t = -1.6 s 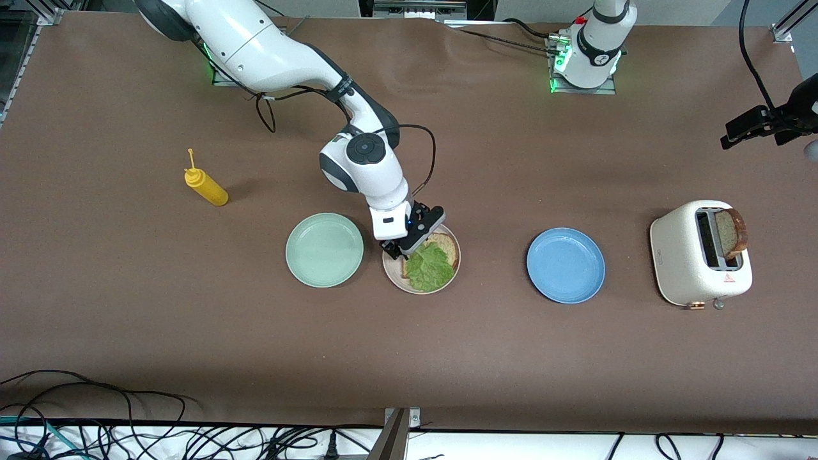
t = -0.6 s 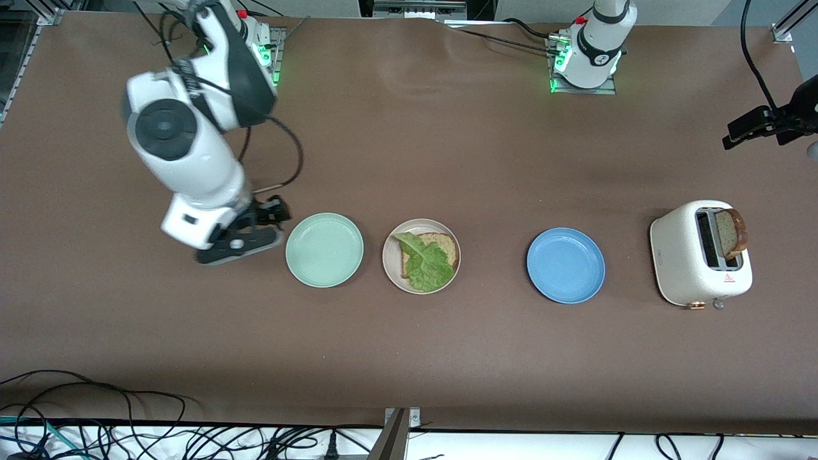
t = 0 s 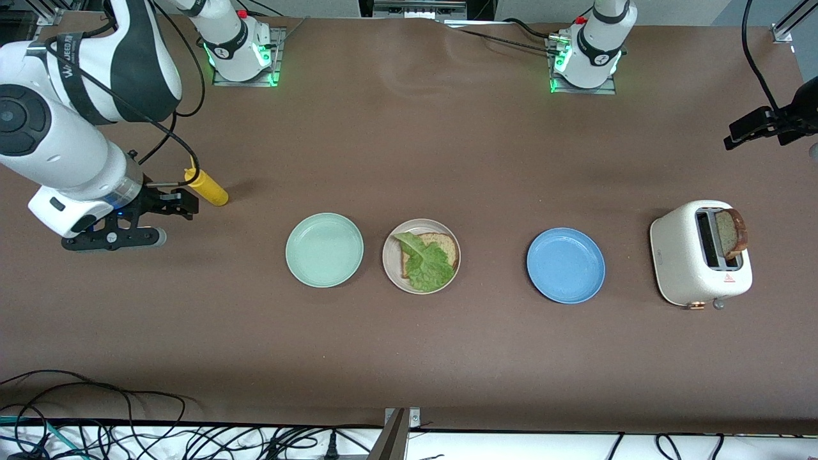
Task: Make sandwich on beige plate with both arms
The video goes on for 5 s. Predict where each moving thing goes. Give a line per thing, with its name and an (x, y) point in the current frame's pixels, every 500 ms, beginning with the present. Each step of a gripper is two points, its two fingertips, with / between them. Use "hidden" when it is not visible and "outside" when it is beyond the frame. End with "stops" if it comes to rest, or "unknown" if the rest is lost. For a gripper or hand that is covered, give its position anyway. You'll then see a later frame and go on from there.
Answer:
robot's right gripper: (137, 219)/(188, 215) (140, 216)/(190, 214) (132, 214)/(181, 212) (121, 207)/(169, 207) (123, 208)/(170, 208) (123, 208)/(170, 208) (122, 209)/(169, 208) (109, 216)/(149, 211) (100, 212)/(127, 192) (121, 202)/(130, 167) (155, 211)/(159, 177)

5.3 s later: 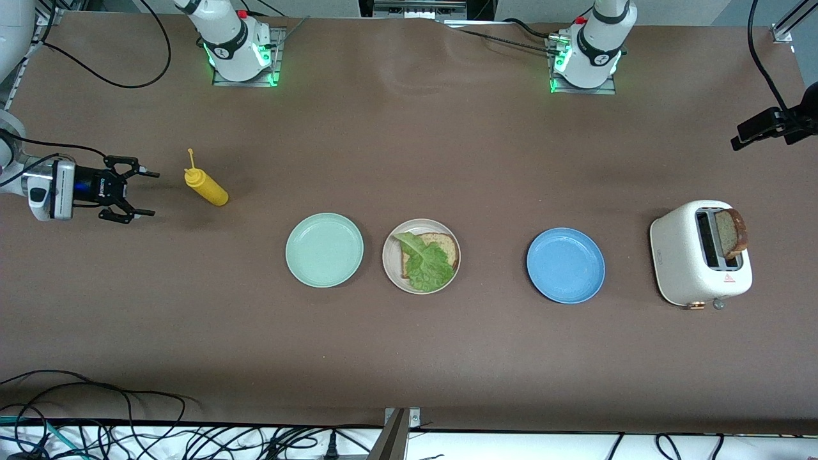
yellow mustard bottle: (206, 187) (206, 187) (206, 187) (206, 187) (206, 187) (206, 187) (207, 192) (209, 202) (209, 204) stops
robot's right gripper: (155, 212)/(160, 177) (172, 220)/(176, 185) (170, 218)/(174, 183) (174, 219)/(179, 184) (189, 209)/(193, 175) (203, 207)/(208, 174) (217, 206)/(220, 186) (221, 209)/(223, 201) (221, 210)/(222, 207) stops

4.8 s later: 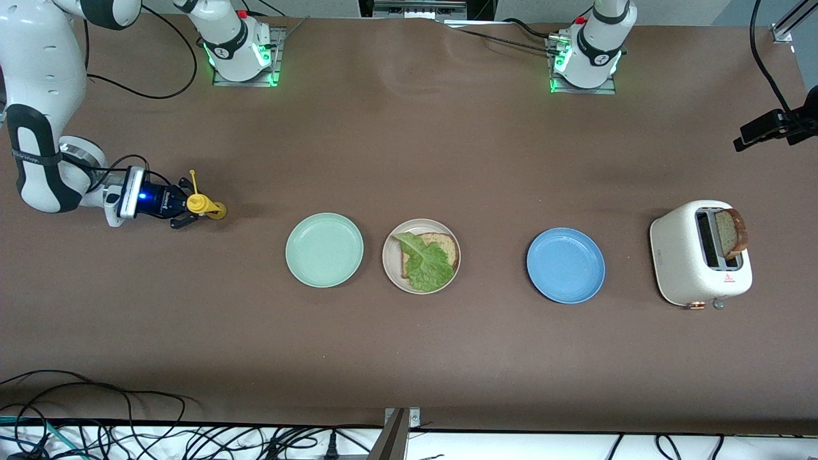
yellow mustard bottle: (204, 206) (209, 216) (219, 228) (247, 249) (272, 262) (334, 262) (351, 256) (353, 252) (352, 247) (354, 242) (343, 243)
robot's left gripper: (738, 146)/(787, 140) (738, 146)/(787, 140) (740, 146)/(789, 140) (739, 146)/(789, 140) (739, 146)/(789, 140) (740, 146)/(789, 139) (735, 150)/(782, 144) (750, 178)/(791, 167) (747, 202)/(786, 190) (726, 234)/(766, 227) (716, 235)/(754, 230)
robot's right gripper: (217, 211)/(218, 208) (218, 215)/(219, 212) (231, 232)/(231, 228) (260, 251)/(261, 248) (281, 258)/(282, 254) (332, 261)/(334, 257) (349, 259)/(351, 256) (352, 259)/(353, 256) (355, 256)/(356, 253) (355, 248)/(355, 245) (352, 247)/(352, 244)

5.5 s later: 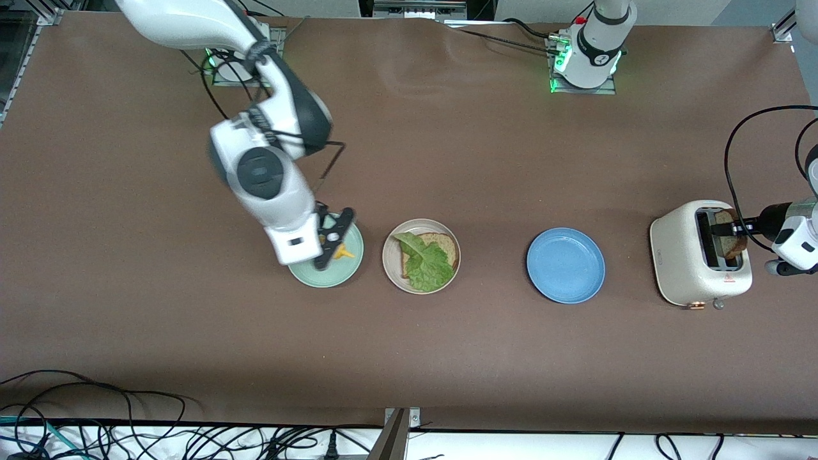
yellow mustard bottle: (325, 248) (241, 240) (192, 224) (198, 198) (214, 187) stops
toasted bread slice: (730, 234) (741, 229) (755, 223) (750, 217) (654, 225) (558, 225) (477, 229) (445, 238) (424, 248) stops
robot's left gripper: (714, 229)/(738, 226) (739, 224)/(744, 223) (775, 206)/(779, 206) (774, 202)/(779, 202) (679, 210)/(683, 210) (570, 213)/(572, 213) (488, 220)/(490, 219) (432, 225)/(434, 225) (423, 238)/(425, 238) (433, 248)/(437, 247) (449, 264)/(466, 255)
robot's right gripper: (310, 244)/(312, 241) (218, 241)/(219, 237) (206, 228)/(207, 224) (213, 200)/(213, 196) (231, 188)/(231, 185) (226, 191)/(226, 188) (231, 190)/(231, 187) (228, 194)/(228, 191) (227, 198)/(228, 186) (212, 208)/(218, 176) (188, 203)/(192, 171)

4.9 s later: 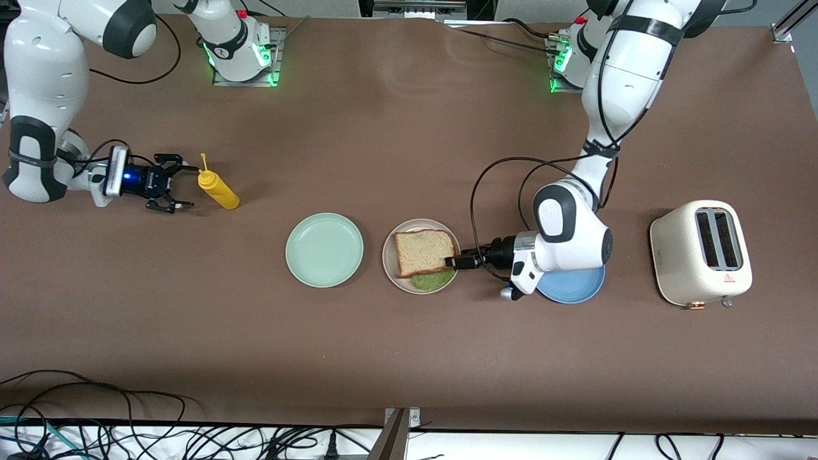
robot's left gripper: (445, 261)/(461, 254) (478, 274)/(500, 268) (628, 239)/(662, 241) (709, 152)/(758, 153) (710, 143)/(760, 143) (713, 145)/(763, 144) stops
robot's right gripper: (194, 203)/(199, 171) (154, 214)/(154, 178) (134, 226)/(130, 188) (106, 230)/(107, 193) (98, 216)/(114, 193) (81, 173)/(128, 167) (69, 176)/(119, 176) (68, 158)/(117, 163) (70, 173)/(119, 176) (77, 176)/(125, 177) (75, 178)/(124, 179)

